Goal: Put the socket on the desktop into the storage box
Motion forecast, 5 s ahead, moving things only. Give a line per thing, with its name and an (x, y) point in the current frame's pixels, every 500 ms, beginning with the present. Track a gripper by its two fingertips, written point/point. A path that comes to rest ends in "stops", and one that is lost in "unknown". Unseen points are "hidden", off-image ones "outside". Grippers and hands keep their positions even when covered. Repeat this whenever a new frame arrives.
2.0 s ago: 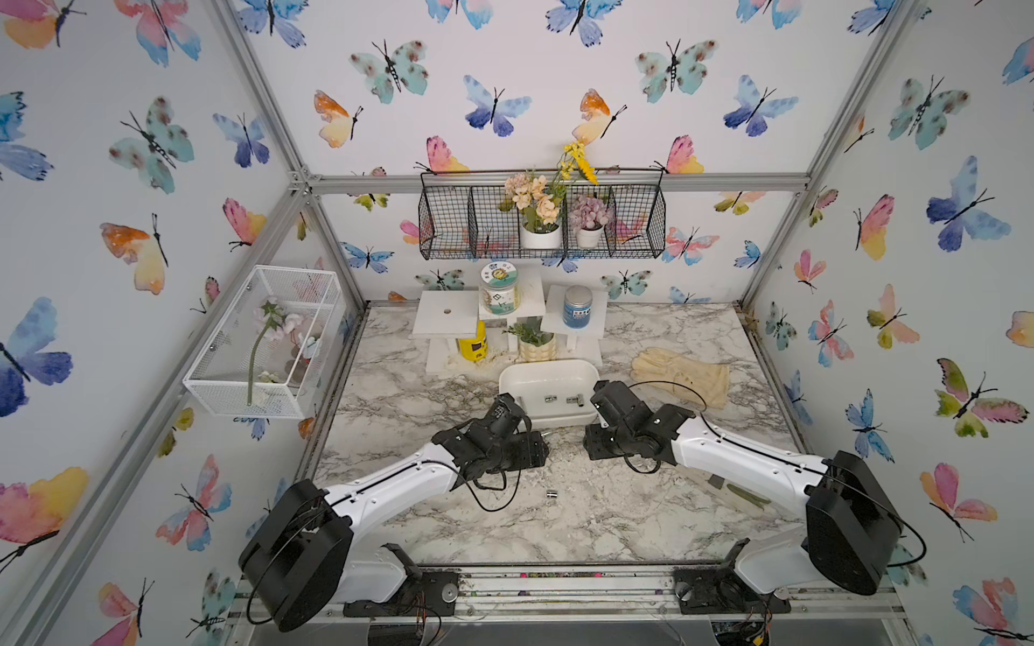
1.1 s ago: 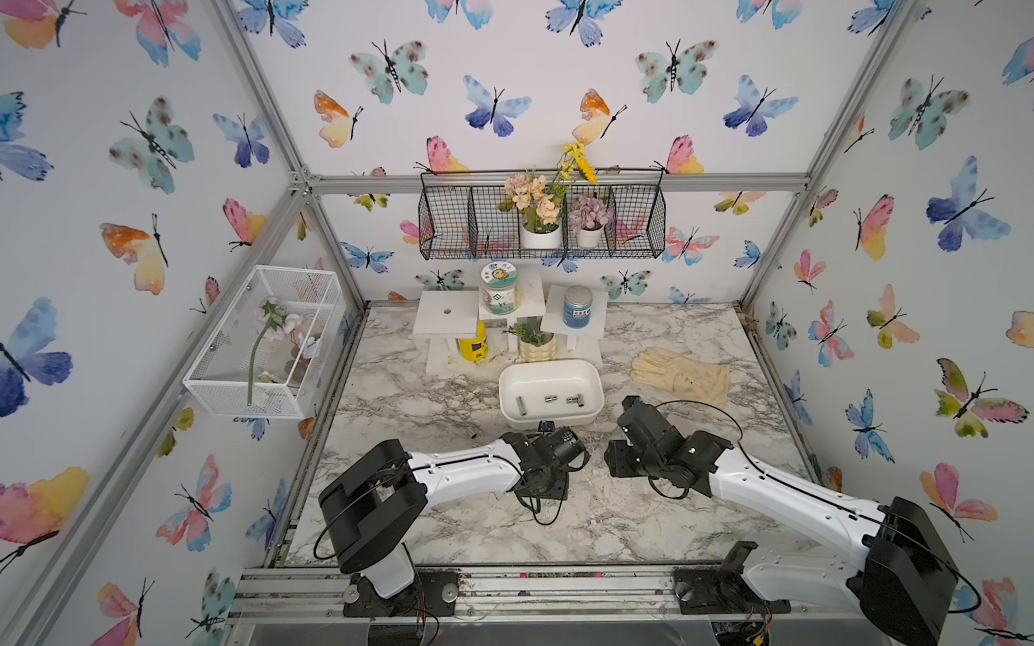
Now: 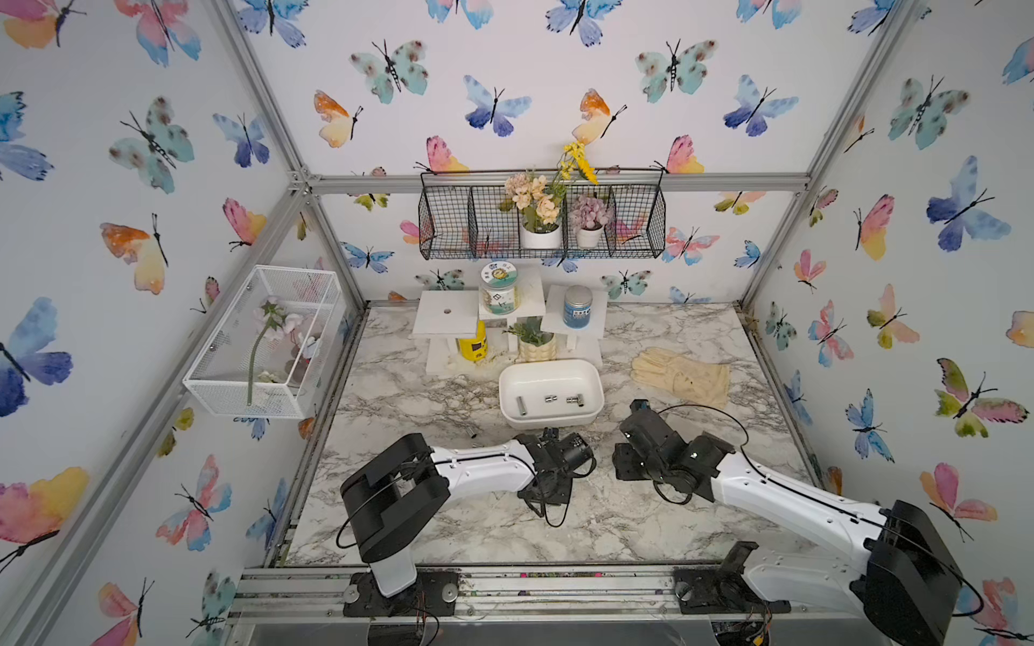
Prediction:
left gripper: (546, 497)/(557, 493) (546, 497)/(557, 493) (547, 497)/(557, 493) (548, 495)/(556, 492) (548, 490)/(556, 487) (547, 472)/(555, 469) (539, 432)/(547, 429) (528, 403)/(536, 400) (521, 407)/(529, 404) (518, 412)/(528, 408) (509, 422)/(520, 417)
right gripper: (617, 475)/(616, 459) (620, 473)/(619, 457) (621, 474)/(620, 458) (622, 475)/(620, 459) (622, 475)/(620, 459) (619, 473)/(618, 457) (613, 469)/(612, 452) (608, 464)/(606, 448) (606, 464)/(604, 447) (605, 464)/(603, 447) (592, 456)/(589, 440)

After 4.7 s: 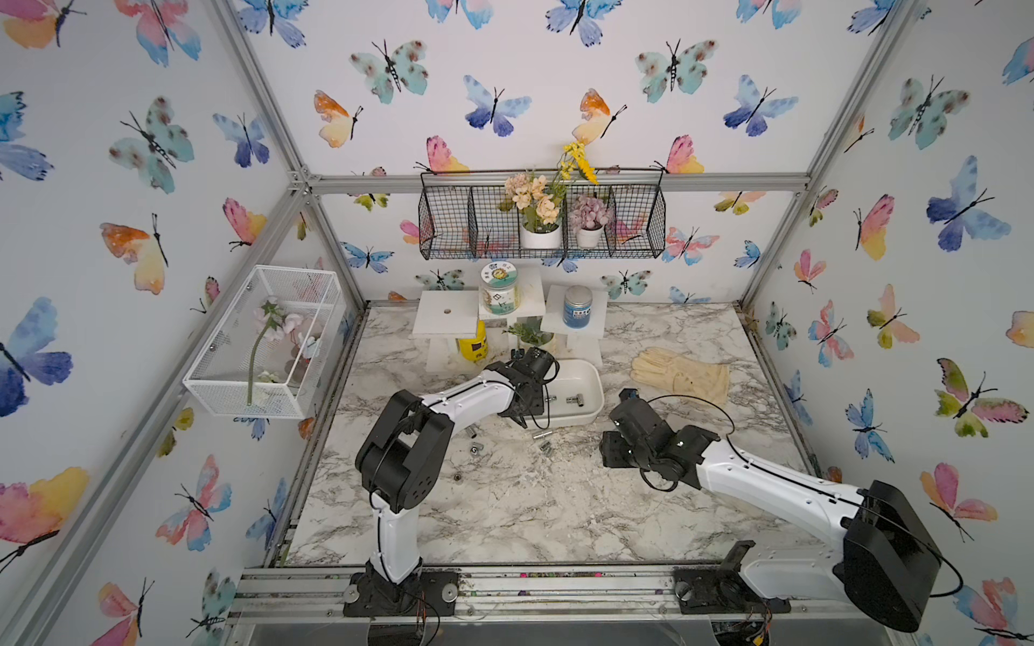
left gripper: (517, 413)/(528, 410) (504, 428)/(515, 422) (481, 455)/(493, 449) (461, 478)/(474, 472) (453, 482)/(466, 475) (454, 480)/(463, 475) (456, 477)/(464, 472) (471, 460)/(479, 455) (493, 439)/(501, 434) (526, 421)/(534, 416) (554, 400)/(562, 395)
right gripper: (604, 464)/(603, 447) (584, 450)/(581, 435) (561, 450)/(555, 436) (542, 460)/(533, 446) (542, 469)/(533, 456) (546, 470)/(536, 457) (551, 469)/(541, 455) (562, 463)/(552, 448) (578, 454)/(568, 438) (595, 451)/(587, 433) (605, 448)/(597, 430)

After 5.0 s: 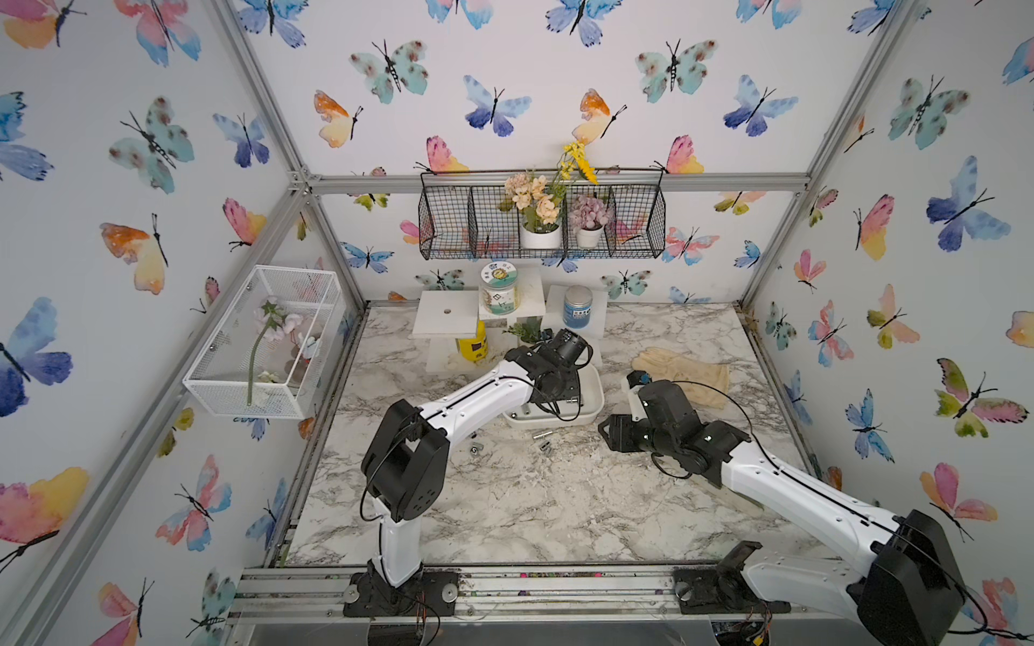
left gripper: (556, 399)/(564, 394) (559, 403)/(567, 398) (562, 405)/(570, 400) (560, 405)/(572, 401) (551, 412)/(564, 407) (525, 428)/(538, 422) (491, 447)/(503, 440) (475, 454)/(488, 448) stops
right gripper: (606, 447)/(598, 430) (608, 452)/(600, 434) (609, 455)/(601, 437) (609, 455)/(601, 438) (605, 452)/(597, 435) (589, 446)/(581, 431) (567, 449)/(558, 435) (562, 451)/(554, 436) (558, 454)/(549, 440) stops

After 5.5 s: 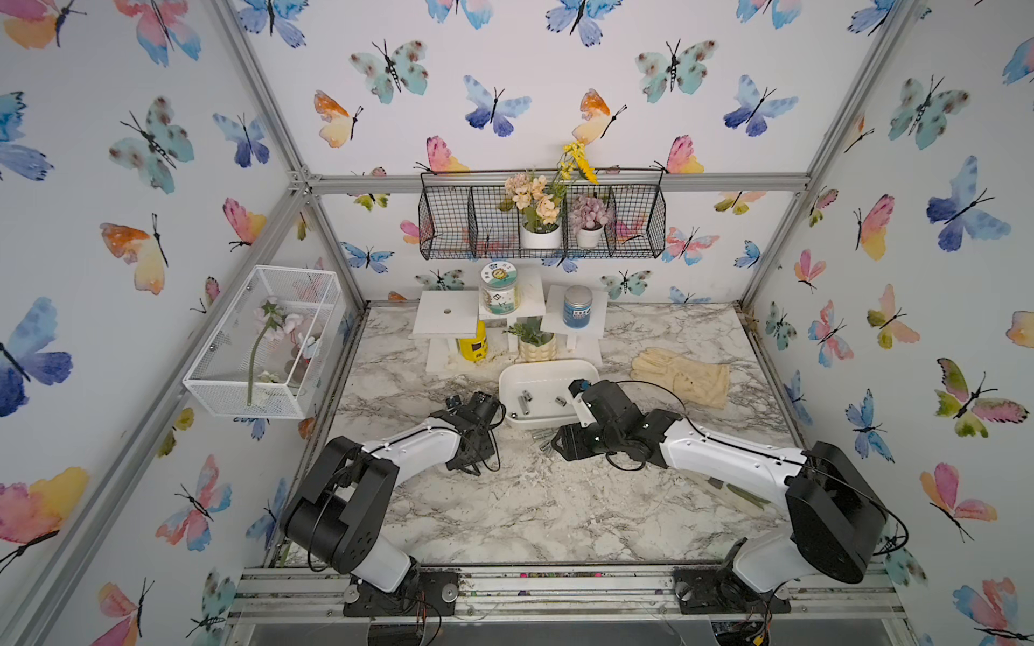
left gripper: (472, 452)/(480, 447) (472, 452)/(480, 447) (472, 451)/(480, 446) (485, 433)/(493, 428) (522, 413)/(530, 409) (554, 404)/(562, 399) (560, 404)/(569, 399) (554, 407)/(567, 401) (540, 415)/(553, 409) (491, 431)/(504, 425) (469, 436)/(481, 430)
right gripper: (561, 459)/(551, 444) (562, 459)/(553, 444) (562, 459)/(553, 444) (564, 452)/(553, 436) (580, 447)/(567, 430) (597, 448)/(585, 431) (599, 453)/(588, 435) (598, 452)/(587, 435) (590, 446)/(580, 430) (554, 449)/(543, 434) (530, 455)/(519, 441)

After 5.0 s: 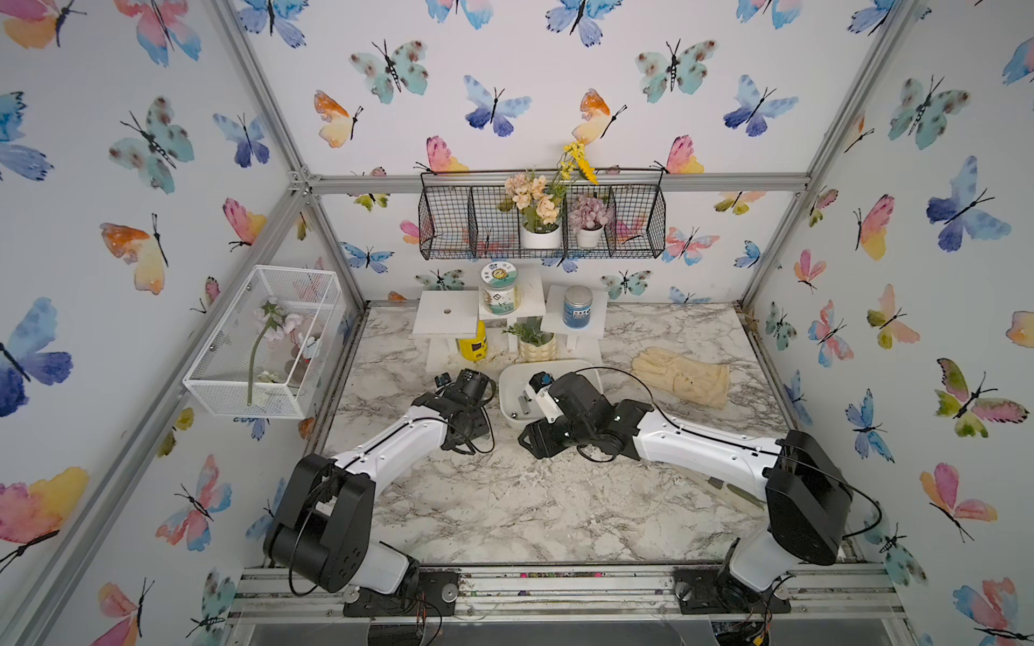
left gripper: (469, 436)/(481, 430) (466, 436)/(481, 430) (471, 436)/(483, 430) (473, 436)/(481, 430) (473, 436)/(481, 430) (475, 433)/(483, 427) (481, 419)/(489, 413) (509, 403)/(517, 397) (545, 398)/(553, 391) (551, 401)/(559, 394) (551, 405)/(561, 398)
right gripper: (530, 455)/(519, 441) (528, 457)/(517, 443) (529, 458)/(518, 444) (533, 462)/(522, 449) (534, 461)/(524, 448) (538, 461)/(527, 447) (541, 459)/(530, 444) (559, 448)/(548, 431) (588, 443)/(576, 425) (593, 446)/(582, 428) (594, 448)/(583, 430)

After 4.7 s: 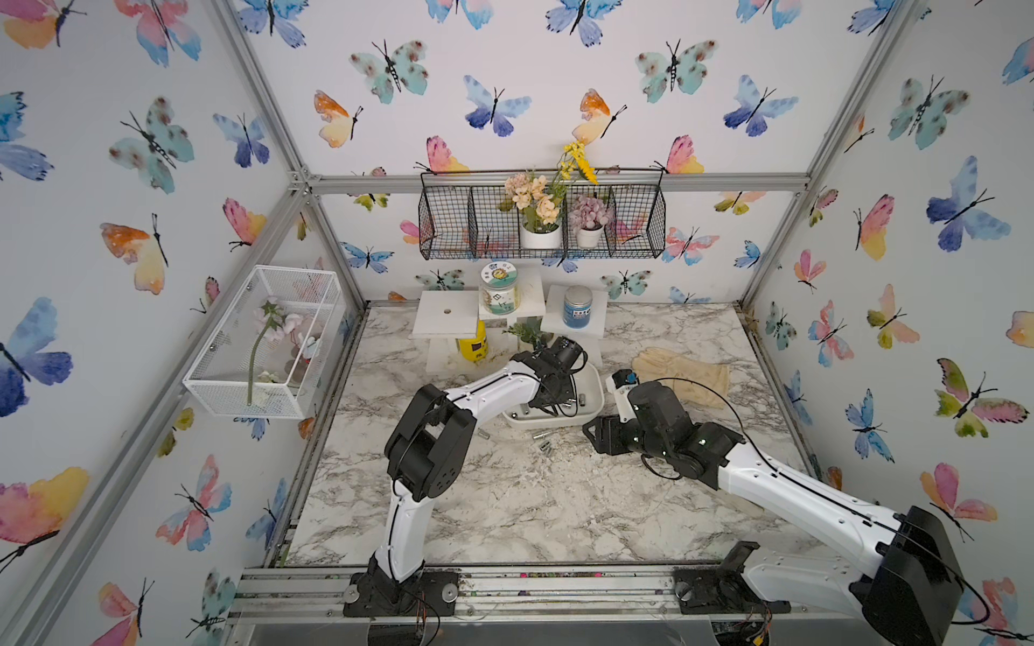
left gripper: (553, 402)/(561, 396) (551, 406)/(562, 400) (545, 411)/(558, 404) (524, 421)/(536, 413) (489, 439)/(498, 427) (480, 444)/(488, 431) stops
right gripper: (595, 447)/(583, 430) (594, 448)/(583, 431) (587, 448)/(578, 431) (568, 450)/(561, 434) (543, 458)/(538, 442) (531, 457)/(528, 441) (527, 455)/(524, 441) (530, 455)/(527, 443) (532, 456)/(529, 446) stops

